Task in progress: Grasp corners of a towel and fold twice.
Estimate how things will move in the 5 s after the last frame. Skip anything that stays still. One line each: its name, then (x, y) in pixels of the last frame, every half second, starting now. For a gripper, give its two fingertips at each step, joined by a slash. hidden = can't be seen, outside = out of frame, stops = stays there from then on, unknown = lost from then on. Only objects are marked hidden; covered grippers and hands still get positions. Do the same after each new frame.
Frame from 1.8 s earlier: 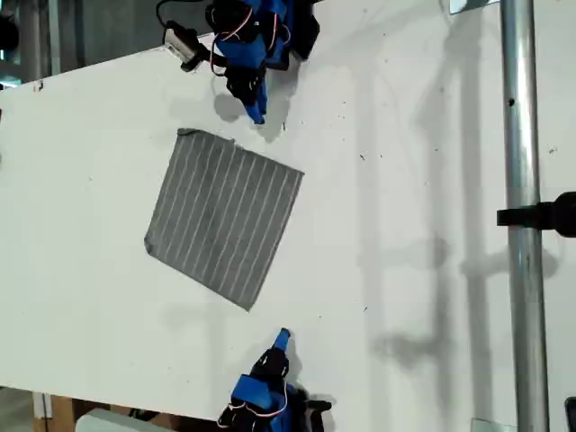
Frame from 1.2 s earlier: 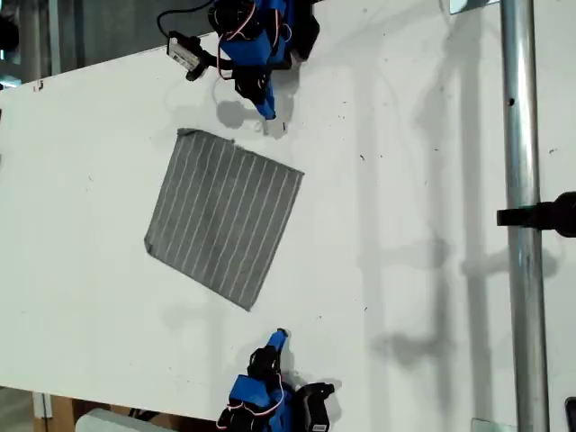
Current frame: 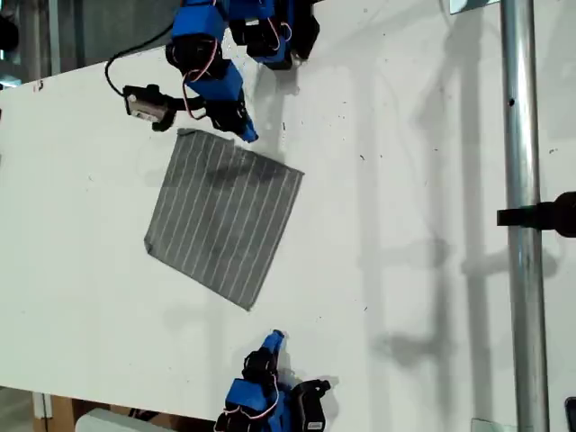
grey striped towel: (223, 216) (223, 216) (223, 216) (223, 216) (223, 216) (223, 215) (224, 214) (226, 213) (227, 213) (226, 212) (256, 212)
robot's left gripper: (278, 331)/(278, 331) (259, 341)/(259, 341) (241, 332)/(239, 339) (244, 337)/(237, 351) (246, 336)/(241, 350) (247, 334)/(242, 348) (246, 309)/(239, 325) (231, 294)/(223, 311) (256, 292)/(246, 310) (256, 287)/(256, 287) (283, 282)/(283, 282)
robot's right gripper: (249, 133)/(249, 133) (248, 164)/(248, 164) (251, 162)/(257, 178) (260, 161)/(276, 184) (273, 160)/(288, 181) (276, 168)/(276, 168) (283, 165)/(283, 165) (285, 168)/(285, 169) (284, 170)/(284, 170) (284, 171)/(284, 171) (300, 159)/(300, 159)

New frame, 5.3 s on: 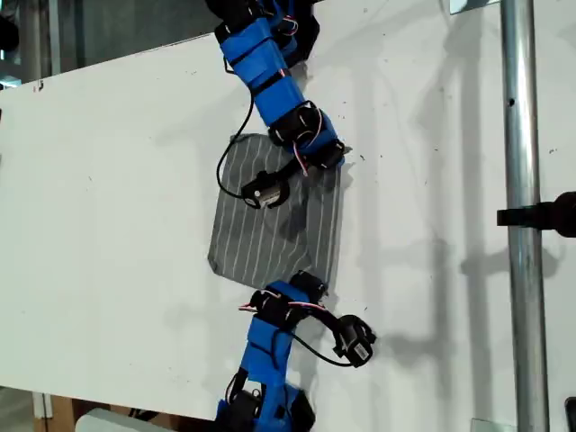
grey striped towel: (276, 212) (270, 211) (256, 207) (240, 203) (229, 201) (226, 204) (234, 212) (233, 217) (233, 217) (234, 216) (243, 199)
robot's left gripper: (319, 288)/(319, 289) (309, 286)/(309, 286) (227, 264)/(227, 264) (207, 268)/(207, 269) (237, 266)/(237, 267) (229, 265)/(229, 265) (220, 282)/(216, 291) (237, 317)/(232, 327) (286, 329)/(286, 329) (292, 330)/(292, 330) (292, 330)/(292, 330)
robot's right gripper: (329, 150)/(330, 150) (308, 148)/(308, 148) (224, 153)/(224, 153) (204, 136)/(204, 137) (242, 133)/(242, 133) (246, 128)/(246, 128) (237, 114)/(238, 134) (248, 104)/(243, 131) (252, 110)/(243, 140) (248, 149)/(239, 174) (245, 138)/(244, 139)

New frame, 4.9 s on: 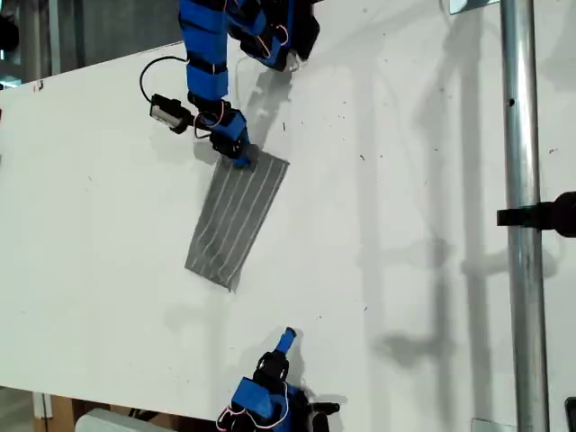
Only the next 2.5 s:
grey striped towel: (236, 213) (264, 161) (257, 179) (255, 187) stops
robot's right gripper: (246, 152)/(245, 155) (263, 91)/(263, 92) (240, 157)/(240, 158) (220, 188)/(219, 203) (209, 175)/(208, 185) (267, 117)/(267, 118)

